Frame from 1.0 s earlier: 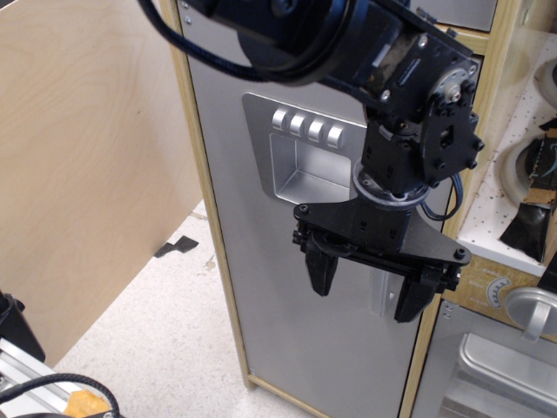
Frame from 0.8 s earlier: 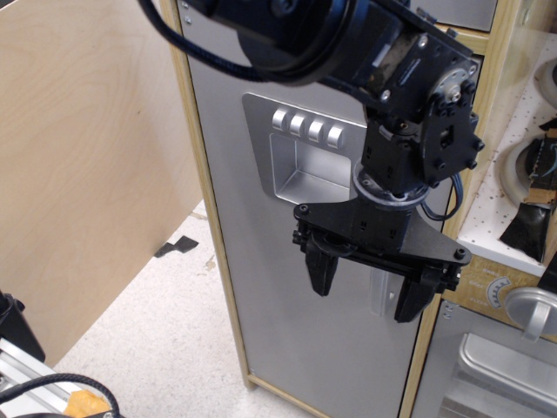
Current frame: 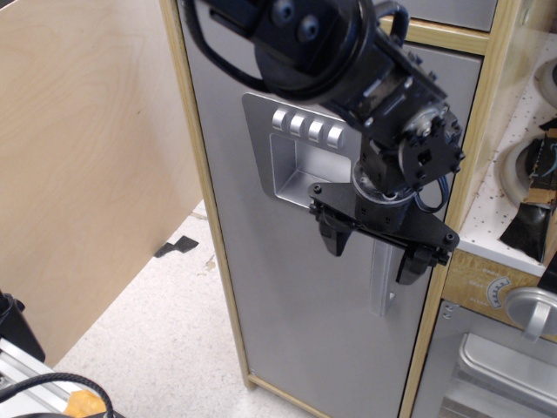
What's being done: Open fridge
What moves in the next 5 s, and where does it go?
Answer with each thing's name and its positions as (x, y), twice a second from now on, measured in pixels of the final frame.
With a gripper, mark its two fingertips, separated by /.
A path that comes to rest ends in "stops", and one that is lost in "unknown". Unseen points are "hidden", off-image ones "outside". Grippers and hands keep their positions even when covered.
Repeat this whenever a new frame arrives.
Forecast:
gray toy fridge door: (325, 206) (325, 206) (325, 206) (325, 206) (312, 219) (305, 225) (305, 225) (305, 225) (305, 225) (298, 227) (260, 241)
black robot gripper: (338, 255)/(402, 283) (353, 228)/(409, 258) (366, 220)/(407, 242) (371, 222)/(399, 236) (332, 257)/(358, 268) (320, 316)/(372, 339) (359, 359)/(434, 399) (414, 319)/(478, 369) (456, 251)/(501, 306) (392, 248)/(432, 296) (323, 282)/(372, 333)

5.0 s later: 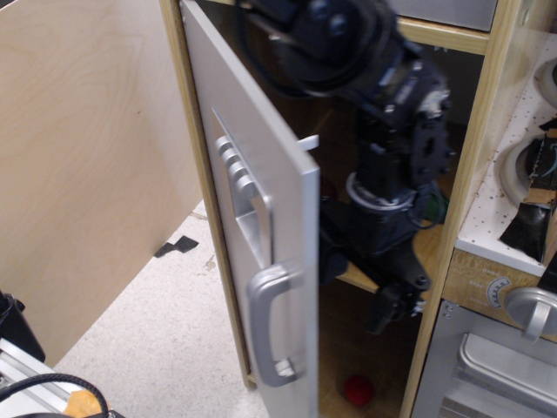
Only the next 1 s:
gray toy fridge door: (260, 241) (203, 261) (177, 266)
black robot gripper: (323, 282)/(372, 333) (233, 284)/(280, 326) (202, 286)/(247, 324)

